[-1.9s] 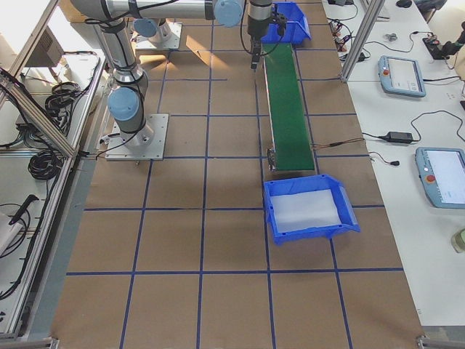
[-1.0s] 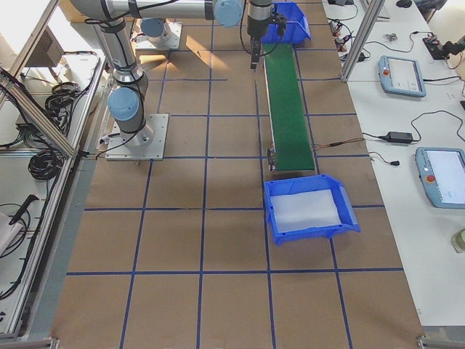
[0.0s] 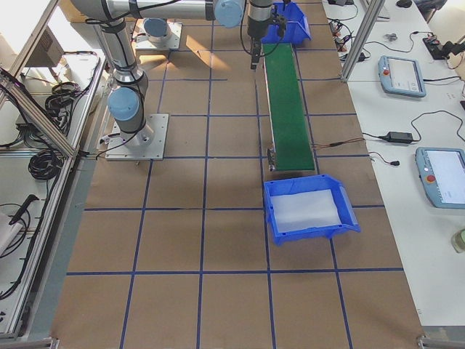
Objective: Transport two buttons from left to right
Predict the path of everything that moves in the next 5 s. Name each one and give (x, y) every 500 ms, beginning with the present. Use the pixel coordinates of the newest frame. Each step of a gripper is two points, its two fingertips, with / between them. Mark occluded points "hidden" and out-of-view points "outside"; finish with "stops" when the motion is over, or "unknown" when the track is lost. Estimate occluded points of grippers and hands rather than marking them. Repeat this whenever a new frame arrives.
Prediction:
robot's left gripper: (268, 13)/(283, 13) (270, 25)/(285, 24) (269, 30)/(282, 30) (273, 31)/(279, 31) (274, 17)/(280, 17) (273, 22)/(279, 24) (273, 40)/(276, 44) (274, 48)/(276, 52) (271, 43)/(275, 52) (270, 17)/(279, 25) (269, 7)/(284, 10)

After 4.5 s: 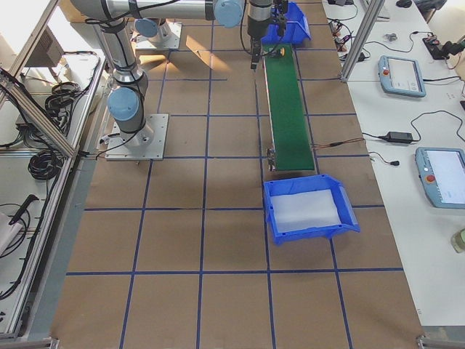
yellow-capped push button: (277, 52) (277, 54) (278, 56) (278, 58) (278, 59) (278, 61) (278, 63) (278, 64) (279, 66) (279, 68) (280, 69)
robot's left gripper: (270, 15)/(280, 23) (269, 8)/(284, 10) (277, 19)/(292, 18) (282, 26)/(296, 23) (283, 29)/(297, 27) (285, 32)/(294, 30) (287, 29)/(293, 28) (282, 14)/(289, 13) (280, 17)/(287, 18) (274, 42)/(278, 46) (271, 45)/(272, 50)

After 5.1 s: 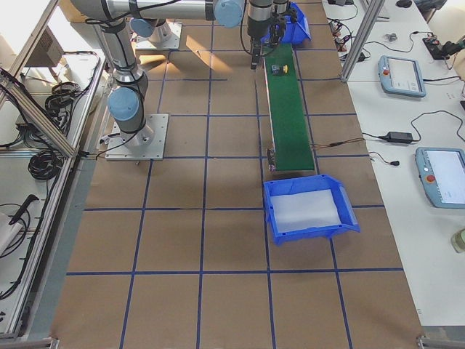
yellow-capped push button: (280, 70) (280, 71) (280, 73) (280, 75) (280, 77) (280, 79) (281, 81) (281, 82) (281, 84) (282, 86) (282, 88)
red-capped push button: (272, 44) (272, 45) (272, 46) (272, 48) (273, 49) (273, 51) (273, 52) (274, 54) (274, 56) stops
robot's left gripper: (271, 45)/(272, 49) (272, 44)/(273, 48) (273, 46)/(274, 50) (273, 46)/(274, 51) (268, 27)/(270, 37) (250, 3)/(252, 13) outside/(241, 1) outside/(234, 1) stops

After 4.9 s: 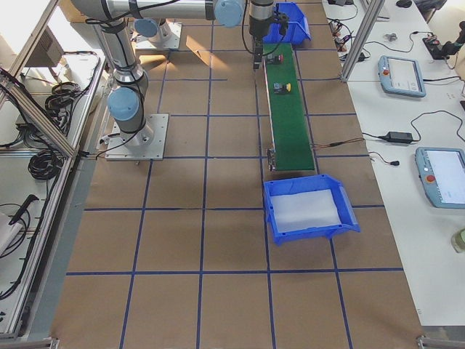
yellow-capped push button: (282, 88) (282, 90) (283, 92) (283, 94) (284, 96) (284, 98) (284, 100) (284, 102) (285, 104) (285, 106) (285, 108)
robot's right gripper: (255, 55)/(256, 69) (256, 57)/(256, 70) (261, 58)/(261, 71) (259, 62)/(260, 76) (261, 66)/(263, 80) (285, 88)/(289, 104) (291, 106)/(294, 122) (283, 105)/(286, 121) stops

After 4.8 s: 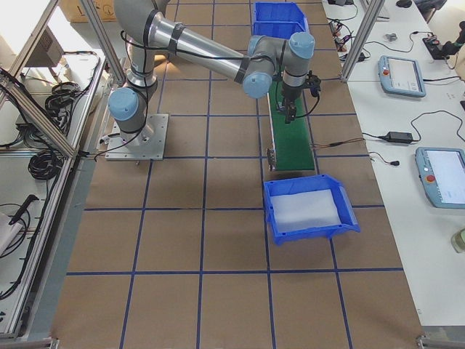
yellow-capped push button: (285, 107) (285, 109) (285, 111) (286, 113) (286, 115) (286, 117) (290, 120) (294, 124) (296, 146) (297, 170) (298, 188)
robot's right gripper: (285, 107)/(288, 123) (286, 107)/(289, 123) (289, 108)/(291, 124) (291, 105)/(293, 121) (288, 106)/(290, 121) (284, 111)/(286, 125) (285, 117)/(286, 123) (292, 121)/(294, 128) (293, 139)/(296, 147) (292, 166)/(296, 174) (296, 189)/(301, 198)

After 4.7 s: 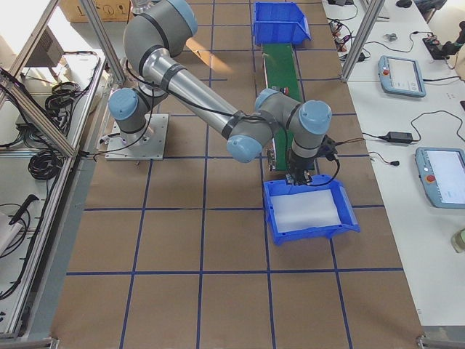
yellow-capped push button: (297, 179) (298, 192) (300, 205) (298, 209) (295, 204) stops
red-capped push button: (280, 92) (280, 93) (280, 95) (280, 97) (280, 99) (281, 101) (281, 103) (281, 105) (282, 107) (282, 109) (282, 111)
robot's right gripper: (293, 174)/(298, 183) (298, 196)/(303, 205) (299, 205)/(303, 214) (296, 205)/(303, 219) (292, 175)/(301, 196) (281, 135)/(287, 154) (290, 108)/(294, 124) (292, 104)/(295, 120) (289, 109)/(292, 125) stops

